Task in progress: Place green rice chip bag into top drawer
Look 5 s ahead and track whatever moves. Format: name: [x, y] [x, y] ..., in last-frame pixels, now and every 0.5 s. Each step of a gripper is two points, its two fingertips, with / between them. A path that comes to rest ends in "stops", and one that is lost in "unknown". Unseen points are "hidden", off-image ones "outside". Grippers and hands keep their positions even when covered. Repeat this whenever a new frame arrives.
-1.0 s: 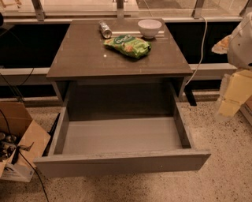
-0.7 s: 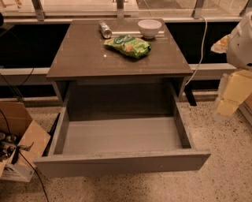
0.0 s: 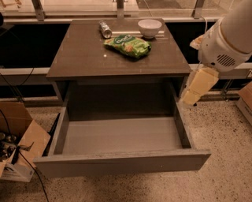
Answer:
green rice chip bag: [128, 46] [128, 46] [128, 46] [128, 46] [128, 46] [128, 46] [128, 46] [128, 46] [127, 45] [129, 43] [135, 44]
robot gripper with yellow fingers: [185, 107]/[181, 101] [173, 92]/[171, 87] [168, 80]/[167, 75] [154, 72]/[154, 67] [139, 64]/[140, 58] [130, 58]/[131, 51] [130, 56]/[130, 46] [126, 53]/[127, 44] [125, 50]/[127, 42] [130, 47]/[131, 42] [136, 48]/[138, 43]

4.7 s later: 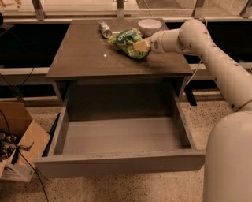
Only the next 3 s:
green rice chip bag: [130, 43] [137, 44] [141, 56] [137, 88] [135, 108] [134, 119] [135, 122]
robot gripper with yellow fingers: [131, 47]/[132, 42] [139, 48]/[140, 43] [145, 61]/[146, 56] [143, 91]/[143, 85] [142, 111]/[141, 104] [141, 121]/[141, 115] [142, 123]/[141, 118]

